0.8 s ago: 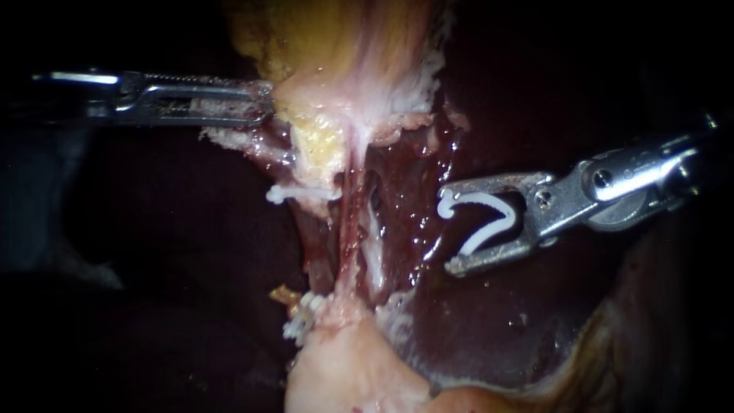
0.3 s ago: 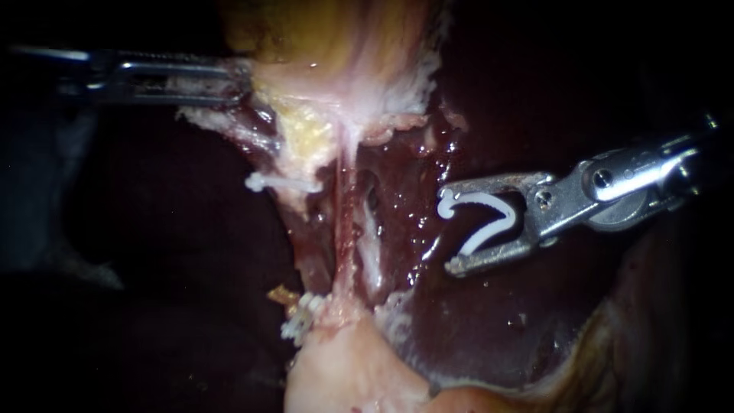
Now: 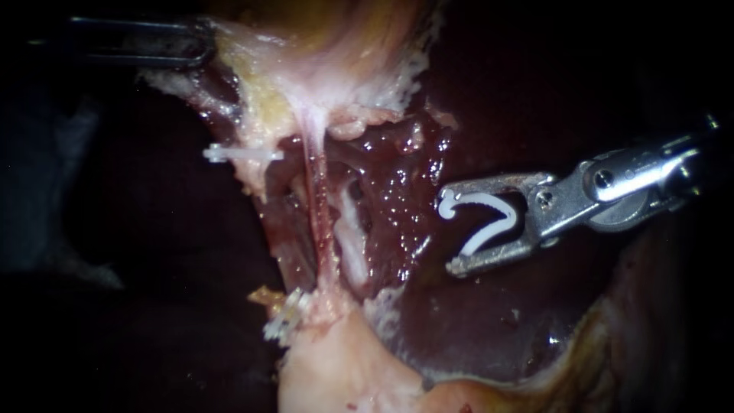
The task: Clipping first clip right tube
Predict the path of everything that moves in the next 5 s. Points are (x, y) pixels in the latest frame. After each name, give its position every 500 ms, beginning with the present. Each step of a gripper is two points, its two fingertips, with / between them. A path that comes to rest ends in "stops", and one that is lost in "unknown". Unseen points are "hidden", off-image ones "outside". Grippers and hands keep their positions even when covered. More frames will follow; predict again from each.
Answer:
white plastic clip: (479, 220) (474, 218) (445, 232) (398, 250) (360, 258) (326, 263) (309, 275) (305, 294) (300, 317) stops
right gripper: (442, 192)/(450, 268) (437, 188)/(440, 265) (409, 208)/(407, 279) (364, 229)/(361, 295) (325, 239)/(322, 301) (291, 244)/(287, 305) (275, 255)/(270, 319) (269, 273)/(264, 340) (260, 297)/(264, 365) (265, 299)/(272, 369) (263, 302)/(267, 365)

